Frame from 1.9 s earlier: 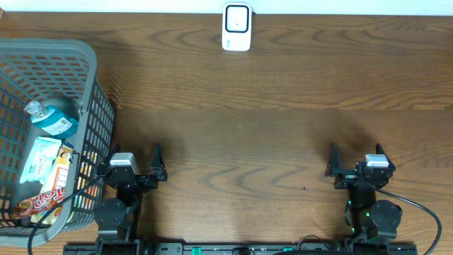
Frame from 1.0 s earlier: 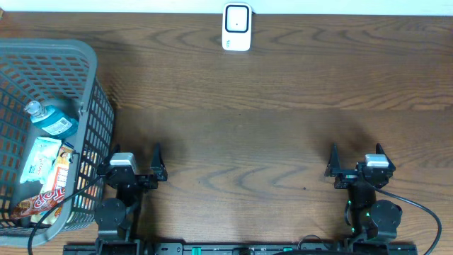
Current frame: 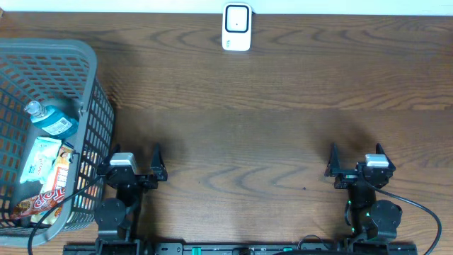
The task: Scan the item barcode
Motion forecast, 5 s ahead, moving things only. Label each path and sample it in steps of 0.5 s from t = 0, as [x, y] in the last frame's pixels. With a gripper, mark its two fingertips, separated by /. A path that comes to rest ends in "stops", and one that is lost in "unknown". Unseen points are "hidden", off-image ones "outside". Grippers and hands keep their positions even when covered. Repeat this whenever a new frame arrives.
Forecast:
left gripper: [118, 145]/[158, 143] [120, 140]/[160, 140] [124, 131]/[164, 135] [129, 122]/[168, 130] [120, 96]/[154, 99] [111, 70]/[140, 68] [93, 61]/[115, 63] [59, 78]/[74, 96] [34, 94]/[42, 124] [44, 101]/[48, 131] [45, 101]/[46, 127]

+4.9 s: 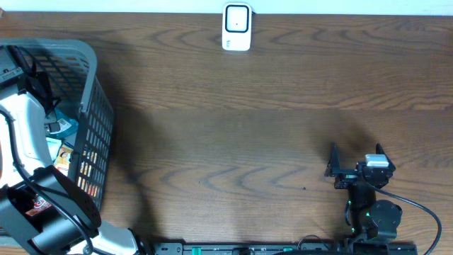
blue mouthwash bottle: [52, 120] [54, 118] [54, 110] [20, 95] [118, 100] [209, 108] [260, 121] [270, 124] [280, 128] [287, 131] [287, 131]
left gripper: [45, 101]/[47, 127] [44, 103]/[44, 123] [44, 102]/[42, 119] [6, 85]/[7, 103] [108, 89]/[104, 107] [204, 96]/[195, 113] [262, 111]/[250, 123] [264, 112]/[255, 125] [264, 112]/[257, 126] [241, 90]/[236, 110] [83, 99]/[87, 127]

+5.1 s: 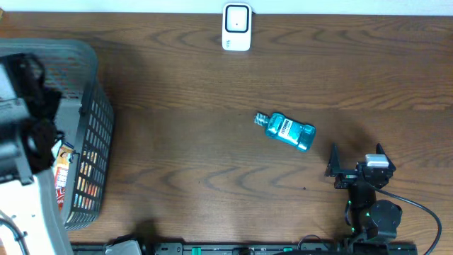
red candy bar: [40, 203] [40, 203] [40, 203] hidden [16, 154] [110, 105] [183, 112] [246, 137] stops
left gripper: [47, 106]/[54, 136] [32, 159]/[47, 178] [36, 181]/[47, 197] [38, 192]/[43, 205] [20, 157]/[23, 170] [106, 105]/[116, 104] [177, 114]/[191, 111] [238, 139]/[255, 137] [225, 116]/[245, 115] [46, 127]/[74, 129] [42, 147]/[68, 151]

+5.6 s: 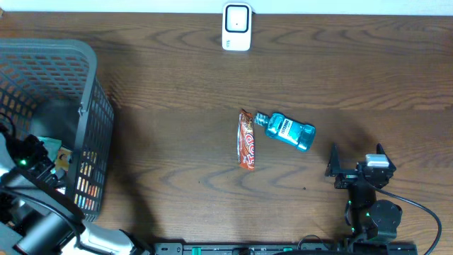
yellow snack bag: [54, 187] [54, 187] [42, 155] [51, 101] [189, 103] [200, 129] [200, 124] [200, 124] [203, 129] stops
left gripper: [37, 170]/[60, 178] [45, 177]/[62, 182] [33, 149]/[44, 153] [41, 94]/[52, 96] [188, 103]/[200, 105] [207, 127]/[218, 130] [198, 113]/[219, 122] [200, 115]/[222, 122] [207, 133]/[219, 139] [205, 133]/[218, 138] [197, 137]/[211, 139]

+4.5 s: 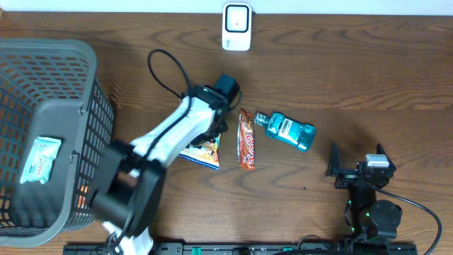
left gripper: [205, 133]/[218, 138] [197, 137]/[211, 139] [194, 157]/[209, 158] [197, 157]/[212, 156] [198, 132]/[215, 135] [178, 128]/[192, 134] [120, 110]/[140, 115] [61, 92]/[88, 96] [33, 122]/[55, 133] [25, 149]/[42, 163] [36, 153]/[53, 164]

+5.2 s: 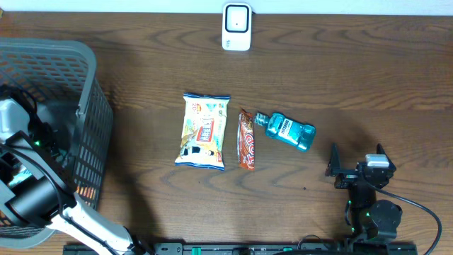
light teal wipes packet: [39, 164] [41, 164] [24, 96] [167, 74] hidden hidden hidden hidden [241, 132] stops
left gripper: [41, 154]/[57, 164] [42, 156]/[54, 163] [22, 99]/[33, 103] [159, 79]/[169, 84] [212, 101]/[221, 106] [234, 129]/[243, 135] [239, 132]/[253, 140] [238, 132]/[260, 144] [210, 117]/[233, 122] [117, 71]/[144, 59] [21, 113]/[48, 117]

